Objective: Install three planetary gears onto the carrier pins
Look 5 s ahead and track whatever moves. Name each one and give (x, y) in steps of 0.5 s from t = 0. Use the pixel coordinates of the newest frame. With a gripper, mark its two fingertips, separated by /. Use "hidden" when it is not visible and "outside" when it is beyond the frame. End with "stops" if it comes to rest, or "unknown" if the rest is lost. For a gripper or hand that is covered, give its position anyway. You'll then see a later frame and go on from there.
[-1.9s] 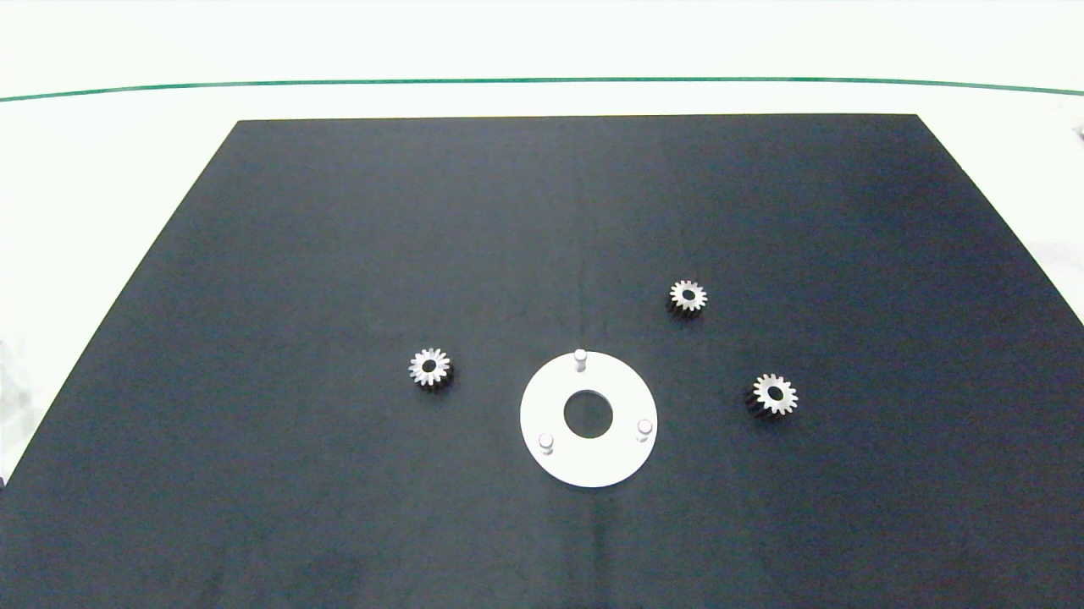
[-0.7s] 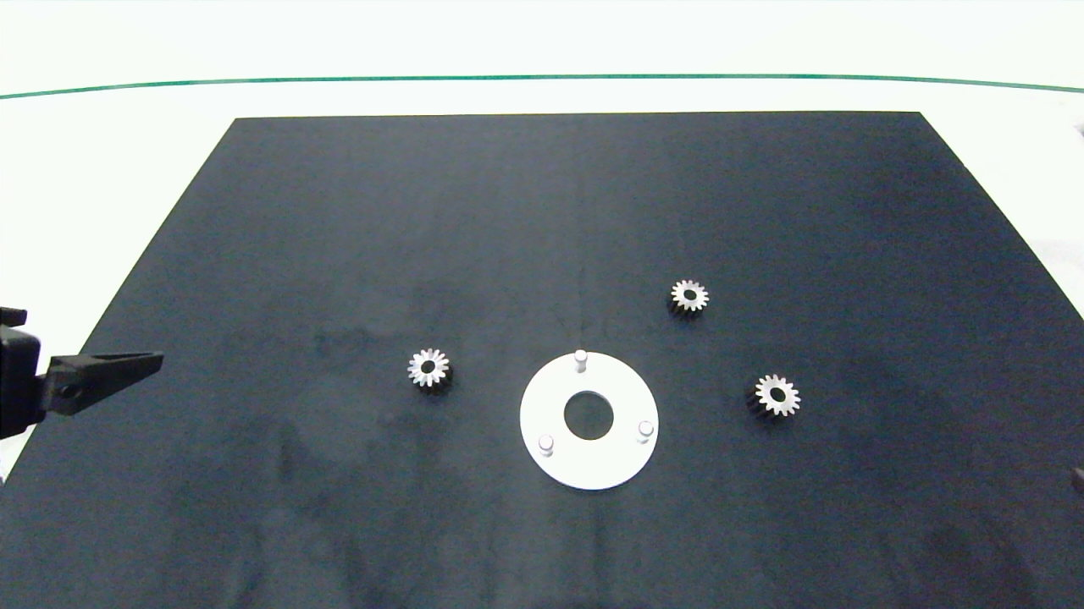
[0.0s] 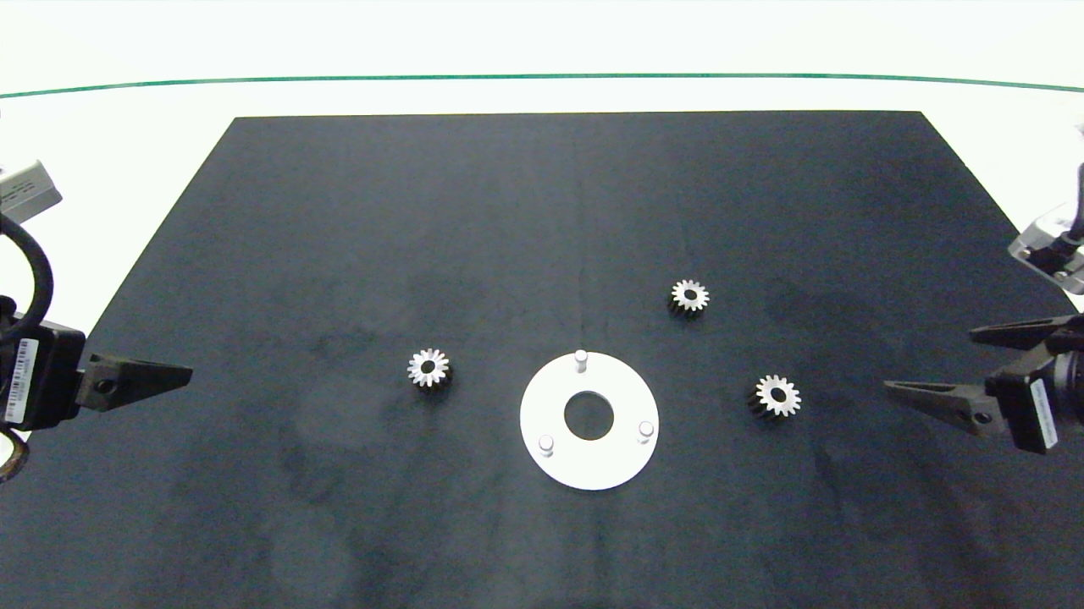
robot's left gripper: (59, 336)/(185, 373) (57, 334)/(183, 371) (56, 334)/(182, 371) (52, 332)/(179, 370) (47, 330)/(176, 368) (47, 331)/(176, 369) (44, 329)/(174, 368) stops
robot's right gripper: (896, 379)/(984, 329) (826, 387)/(898, 331) (777, 389)/(840, 333) (734, 398)/(792, 340) (724, 397)/(781, 341) (718, 406)/(774, 348) (735, 411)/(793, 355) (742, 409)/(801, 355) (748, 415)/(797, 368) (753, 410)/(793, 371) (755, 407)/(786, 377)

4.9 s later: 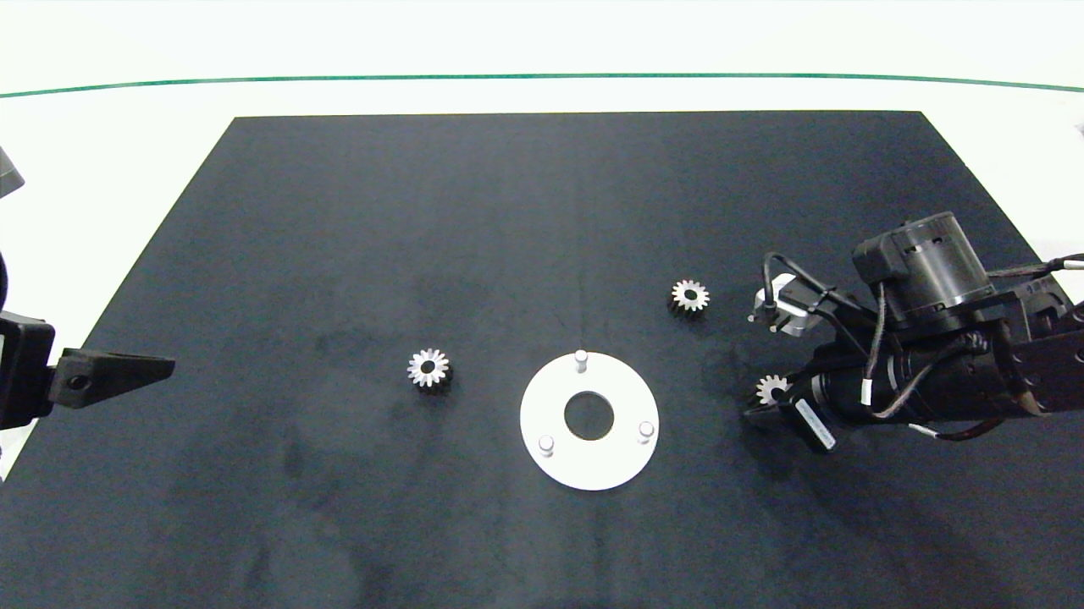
small silver gear: (774, 398) (771, 398) (770, 399) (768, 401) (769, 398) (757, 387) (730, 374) (690, 389) (662, 407) (656, 415) (650, 423)
robot's right gripper: (755, 407)/(787, 376) (759, 404)/(782, 382) (761, 403)/(775, 389) (764, 403)/(770, 397) (767, 399)/(767, 399) (760, 385)/(760, 385) (727, 363)/(727, 363) (687, 377)/(687, 377) (654, 410)/(654, 410) (652, 414)/(652, 414) (651, 420)/(651, 420)

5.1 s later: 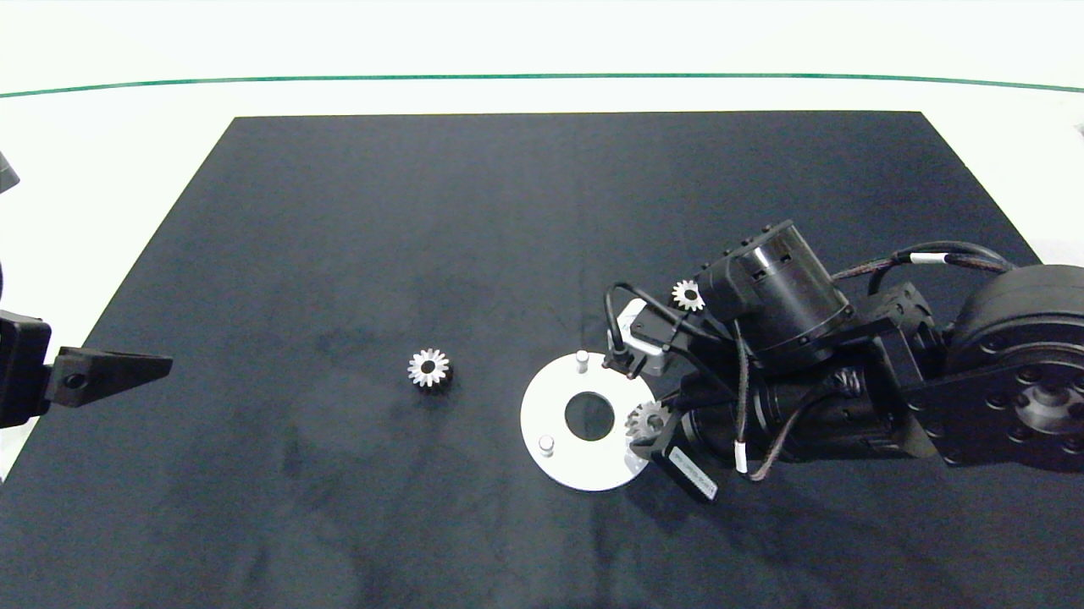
robot's right gripper: (649, 421)/(649, 421) (645, 422)/(645, 422) (620, 464)/(672, 381) (622, 463)/(673, 380) (665, 408)/(725, 333) (698, 317)/(770, 262) (697, 249)/(772, 211) (687, 279)/(757, 241) (663, 312)/(728, 273) (656, 330)/(712, 297) (665, 324)/(712, 296)

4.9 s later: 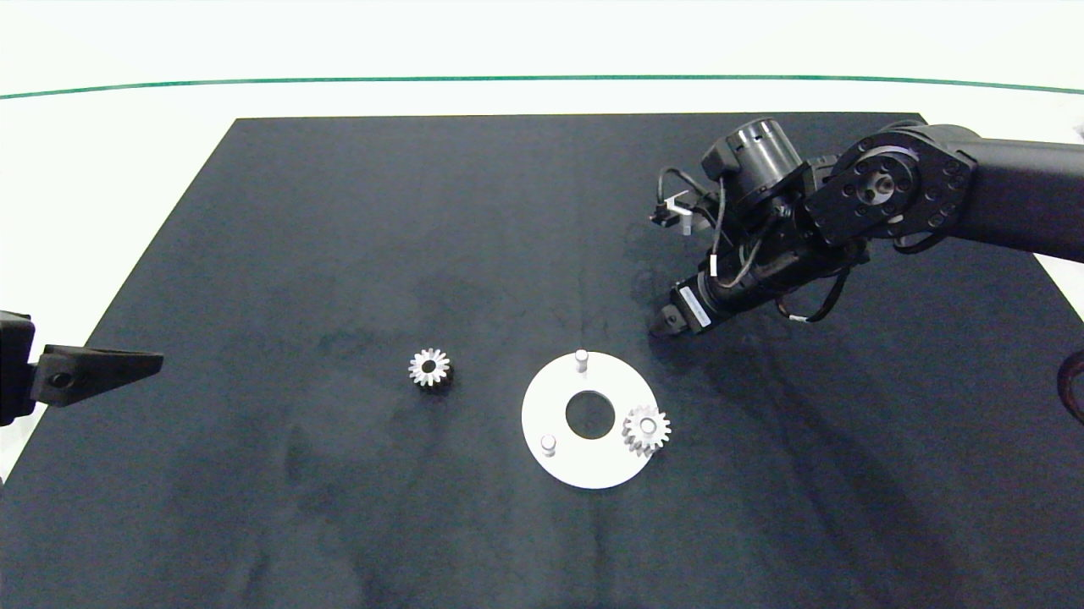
robot's right gripper: (664, 325)/(712, 296) (673, 312)/(712, 290) (684, 283)/(715, 267) (665, 278)/(732, 247) (662, 274)/(730, 243) (662, 281)/(729, 249) (658, 286)/(724, 255) (658, 291)/(712, 265) (664, 298)/(707, 276) (668, 299)/(701, 282) (667, 299)/(690, 287)

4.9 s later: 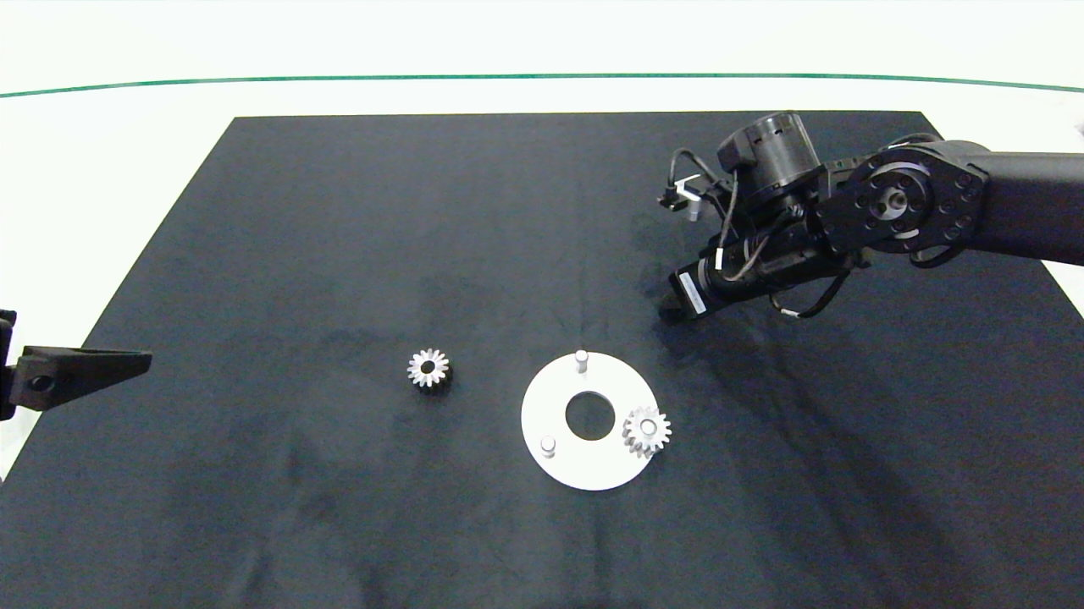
robot's left gripper: (4, 319)/(145, 360) (5, 319)/(145, 360) (6, 320)/(146, 361) (6, 320)/(146, 361) (5, 319)/(145, 360) (6, 319)/(146, 360) (6, 320)/(146, 361) (6, 320)/(146, 361) (12, 321)/(150, 361) (154, 300)/(267, 328) (339, 296)/(428, 347)
robot's right gripper: (668, 297)/(693, 285) (659, 299)/(674, 291) (597, 302)/(611, 294) (557, 328)/(571, 319) (561, 337)/(575, 327) (564, 345)/(578, 335) (574, 347)/(587, 337) (544, 368)/(613, 317) (547, 363)/(618, 312) (677, 359)/(761, 296) (950, 384)/(1044, 302)

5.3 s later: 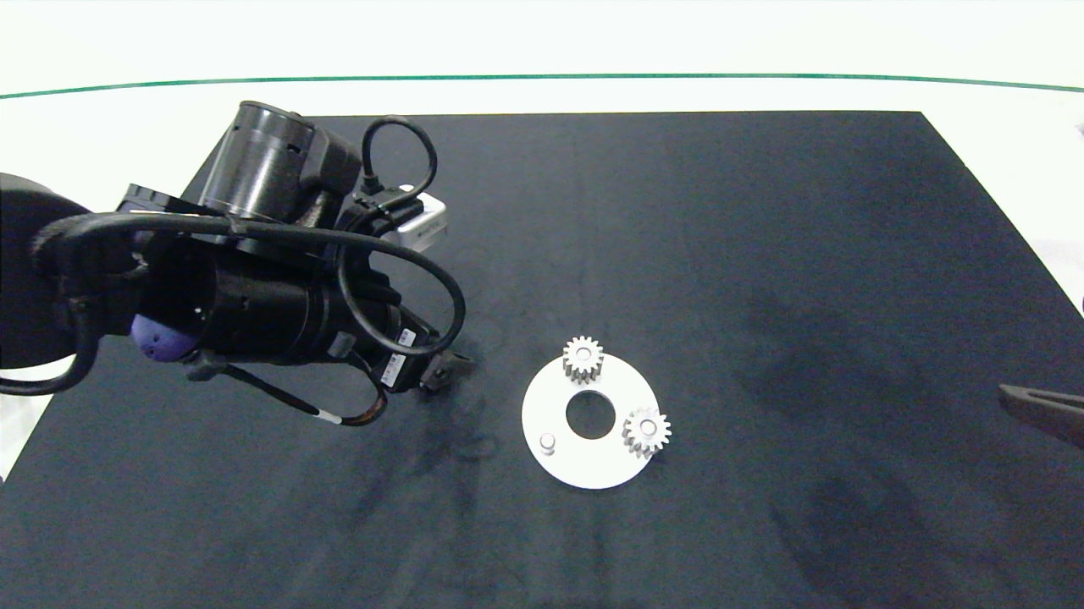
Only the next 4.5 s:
robot's left gripper: (392, 306)/(466, 363) (390, 325)/(458, 377) (403, 327)/(472, 377) (403, 343)/(472, 393) (405, 345)/(472, 396) (412, 348)/(476, 398) (420, 352)/(473, 394) (428, 359)/(471, 393) (432, 366)/(465, 392) (438, 368)/(460, 385)
robot's right gripper: (1007, 383)/outside (1035, 380)/outside (1033, 385)/outside (1029, 389)/outside (1030, 390)/outside (1033, 390)/outside (1034, 389)/outside (1044, 388)/outside stops

